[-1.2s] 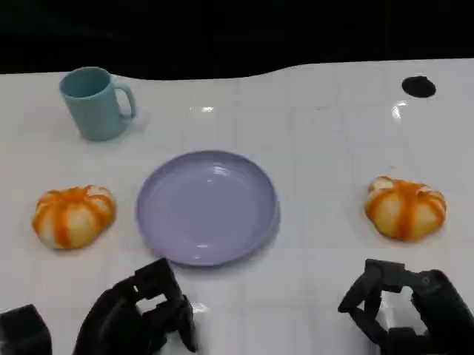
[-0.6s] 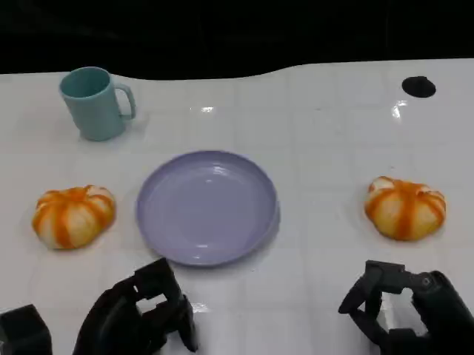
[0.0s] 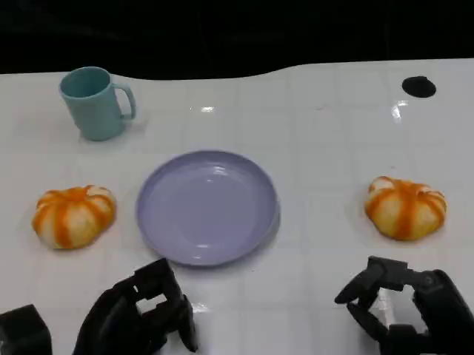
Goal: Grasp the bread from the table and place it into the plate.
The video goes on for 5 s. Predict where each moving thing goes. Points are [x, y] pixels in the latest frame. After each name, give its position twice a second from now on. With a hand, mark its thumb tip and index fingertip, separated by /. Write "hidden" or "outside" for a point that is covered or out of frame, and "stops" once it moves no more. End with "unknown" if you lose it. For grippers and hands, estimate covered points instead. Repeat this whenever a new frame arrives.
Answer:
orange-striped bread roll: [405, 209] [405, 209] [405, 209] [405, 209] [405, 209] [405, 209] [405, 209] [405, 206] [401, 201] [388, 194] [375, 187]
right robot hand: [349, 305]/[336, 300] [360, 294]/[342, 264] [371, 283]/[347, 227] [380, 272]/[354, 197] [386, 264]/[363, 189] [393, 255]/[372, 181] [397, 249]/[378, 177] [397, 246]/[383, 177] [392, 239]/[381, 175] [379, 229]/[368, 173] [366, 219]/[355, 172]

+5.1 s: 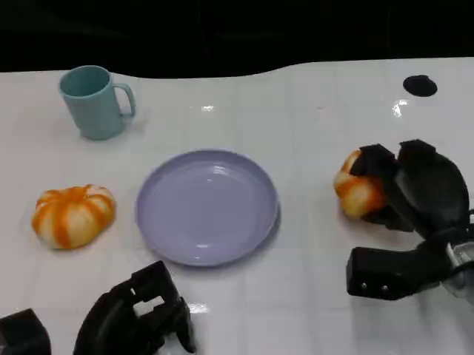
orange-striped bread roll: [373, 186] [323, 180] [273, 176] [247, 183] [246, 194] [247, 201] stops
right robot hand: [363, 217]/[353, 172] [318, 215]/[302, 169] [271, 212]/[251, 166] [246, 219]/[225, 171] [243, 223]/[221, 170] [242, 222]/[221, 162] [247, 227]/[225, 160] [268, 235]/[240, 170] [308, 251]/[287, 231] [333, 282]/[319, 280] [348, 305]/[336, 307]

